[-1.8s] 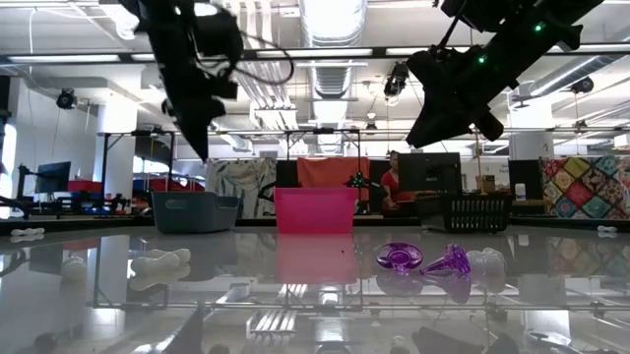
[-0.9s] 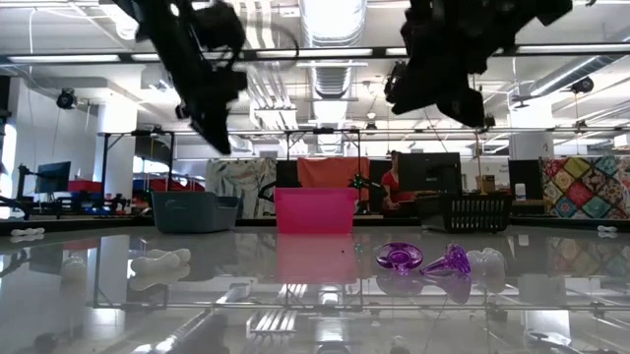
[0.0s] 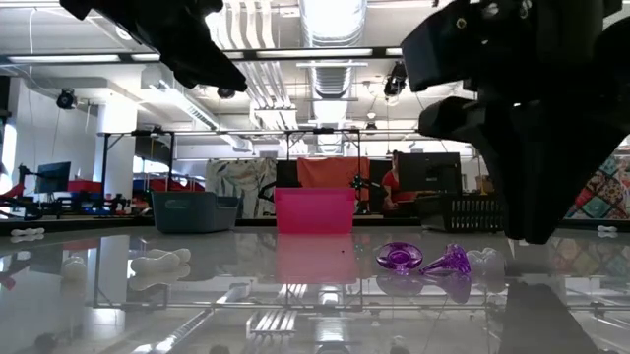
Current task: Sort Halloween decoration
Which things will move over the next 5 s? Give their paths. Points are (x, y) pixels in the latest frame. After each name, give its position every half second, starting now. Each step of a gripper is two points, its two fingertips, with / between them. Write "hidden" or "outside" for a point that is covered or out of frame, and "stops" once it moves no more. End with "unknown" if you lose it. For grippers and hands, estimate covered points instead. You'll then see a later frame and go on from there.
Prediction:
white toy bone: (484, 259) (484, 259) (484, 259) (484, 259) (480, 259) (395, 207) (409, 160) (466, 179) hidden hidden hidden
robot's left gripper: (245, 88)/(244, 82) (246, 91)/(245, 86) (246, 91)/(245, 86) (246, 91)/(245, 85) (246, 88)/(245, 83) (242, 76)/(238, 68) (236, 56)/(230, 44) (237, 53)/(231, 40) (190, 83)/(179, 68) (158, 154)/(141, 145) (171, 238)/(147, 239)
robot's right gripper: (529, 233)/(517, 232) (491, 229)/(479, 226) (486, 233)/(469, 229) (500, 261)/(475, 252) (475, 257)/(471, 255) (404, 208)/(403, 207) (416, 166)/(416, 166) (467, 184)/(469, 184) (444, 175)/(454, 176) (407, 131)/(416, 134) (403, 120)/(412, 124)

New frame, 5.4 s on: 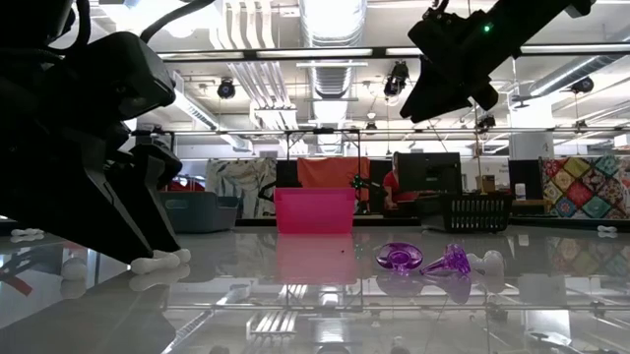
white toy bone: (168, 257) (163, 253) (194, 145) hidden (66, 239) (59, 239) (48, 238) (37, 238) hidden hidden hidden
robot's left gripper: (176, 257)/(154, 262) (167, 254)/(165, 254) (194, 137)/(194, 137) (235, 65)/(235, 65) (143, 185)/(143, 185) (50, 207)/(52, 209) (33, 234)/(36, 242) (35, 244)/(35, 245) (187, 119)/(187, 119) outside outside
robot's right gripper: (403, 118)/(412, 122) (403, 118)/(412, 122) (388, 126)/(395, 129) (302, 108)/(305, 113) (294, 116)/(297, 120) (295, 118)/(298, 122) (296, 119)/(299, 122) (297, 120)/(299, 124) (295, 114)/(298, 117) (286, 9)/(291, 8) outside

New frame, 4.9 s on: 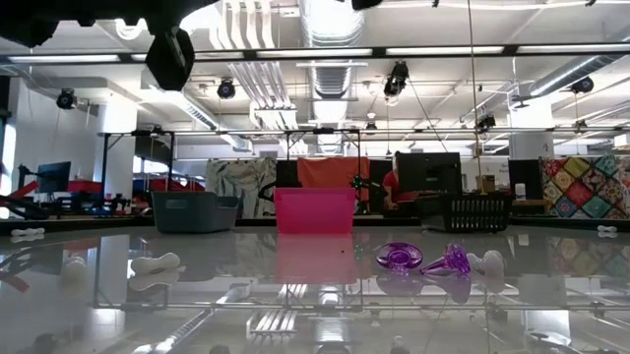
robot's left gripper: outside outside outside outside outside outside outside outside outside outside (207, 169)/(208, 166)
robot's right gripper: outside outside outside outside outside outside outside outside outside (272, 24)/(272, 23) (303, 89)/(304, 89)

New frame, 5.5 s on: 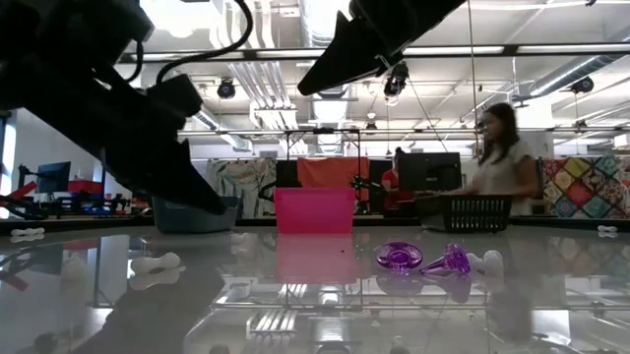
robot's left gripper: (221, 209)/(225, 209) (235, 238)/(244, 240) (220, 253)/(224, 255) (219, 229)/(219, 230) (218, 56)/(218, 56) (189, 20)/(189, 20) outside outside (195, 3)/(195, 3) outside outside
robot's right gripper: (302, 91)/(303, 91) (303, 94)/(304, 94) (305, 97)/(305, 97) (295, 83)/(295, 83) (274, 48)/(274, 49) (267, 25)/(268, 26) (268, 27)/(268, 27) outside outside outside outside

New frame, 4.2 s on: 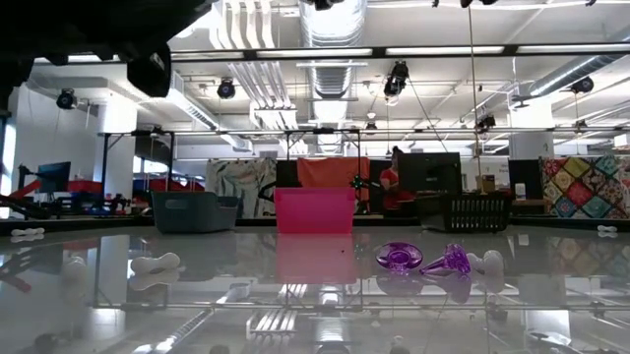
robot's left gripper: outside outside outside outside (227, 37)/(219, 13) (215, 78)/(207, 56) (217, 79)/(209, 57) (218, 88)/(209, 68) (214, 51)/(203, 25) (192, 0)/outside outside
robot's right gripper: outside outside outside outside outside (416, 161)/(416, 161) (450, 190)/(455, 187) (425, 180)/(433, 178) (397, 111)/(402, 131) (406, 160)/(416, 176) (383, 214)/(395, 223)

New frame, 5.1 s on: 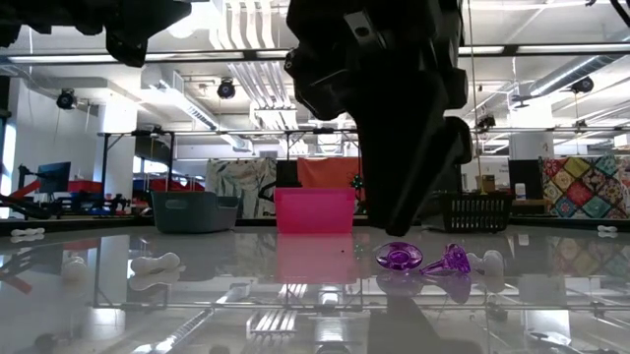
purple plastic ring: (400, 257) (396, 255) (387, 251) hidden hidden hidden hidden hidden hidden hidden hidden
white toy bone: (74, 267) (74, 267) (74, 267) (74, 267) (74, 267) (74, 267) (74, 267) (74, 267) (74, 267) (74, 267) (93, 266)
robot's left gripper: (189, 5)/outside (189, 6)/outside (189, 8)/outside outside outside outside (180, 24)/outside (144, 112)/(104, 87) (129, 199)/(65, 189) (121, 244)/(58, 247) (106, 277)/(71, 282)
robot's right gripper: (384, 217)/(397, 226) (392, 256)/(402, 260) (378, 242)/(378, 243) (252, 129)/(252, 129) (215, 140)/(215, 140) (213, 144)/(222, 148) (272, 106)/(276, 113) (343, 12)/(345, 19) outside outside outside

